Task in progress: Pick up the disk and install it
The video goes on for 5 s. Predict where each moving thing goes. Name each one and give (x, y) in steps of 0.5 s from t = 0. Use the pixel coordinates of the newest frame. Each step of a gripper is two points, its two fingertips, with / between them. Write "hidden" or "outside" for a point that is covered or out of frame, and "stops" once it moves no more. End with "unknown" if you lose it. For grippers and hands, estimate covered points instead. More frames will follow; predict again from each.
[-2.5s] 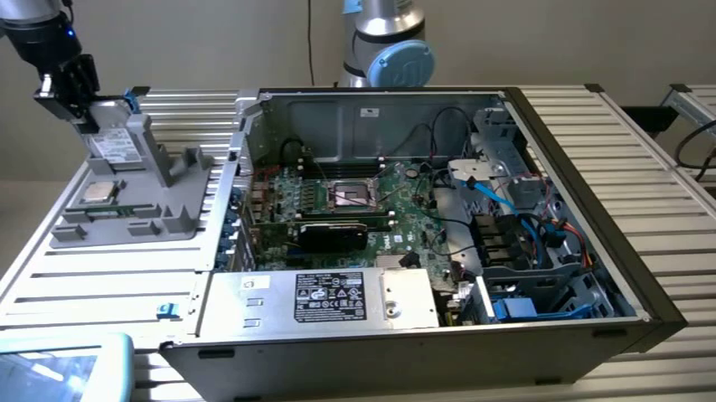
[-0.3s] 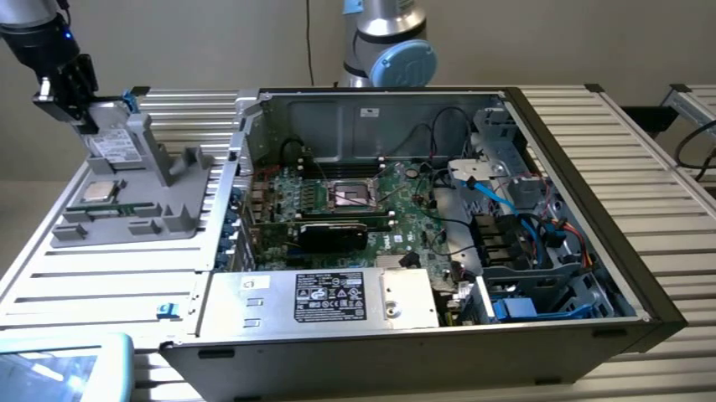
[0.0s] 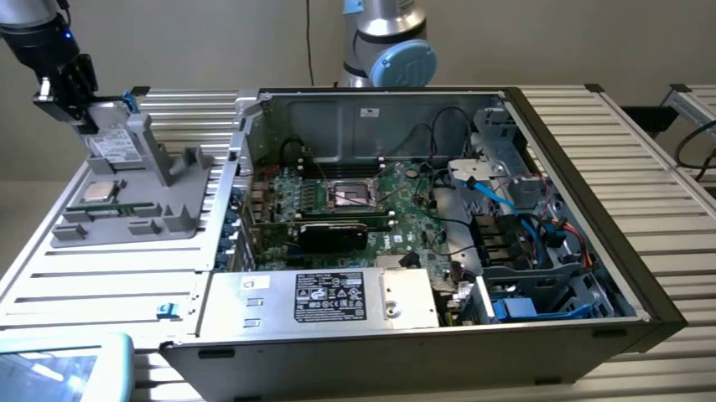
hard disk in blue caddy: (114, 137) (114, 137) (114, 136) (113, 133) (107, 122) (102, 111) (96, 100) (91, 89) (83, 76) (78, 62) (78, 47)
gripper: (98, 124)/(92, 134) (98, 124)/(93, 134) (97, 122)/(91, 132) (96, 120)/(90, 130) (92, 113)/(86, 123) (85, 102)/(78, 112) (77, 89)/(70, 99) (69, 77)/(62, 86) (61, 63)/(53, 73) (54, 48)/(46, 58) (53, 32)/(44, 41)

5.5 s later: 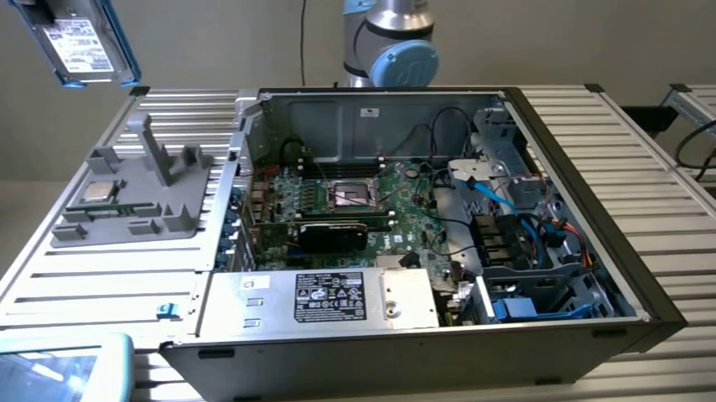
hard disk in blue caddy: (81, 32) (88, 22) (96, 18) (103, 15) (111, 13) (123, 13) (133, 11) (141, 9) (150, 7) (159, 5) (169, 3)
gripper: (56, 16)/(47, 25) (63, 6)/(54, 15) outside/(61, 8) outside/(66, 5) outside/(76, 5) outside/(90, 4) outside/(100, 3) outside outside outside outside

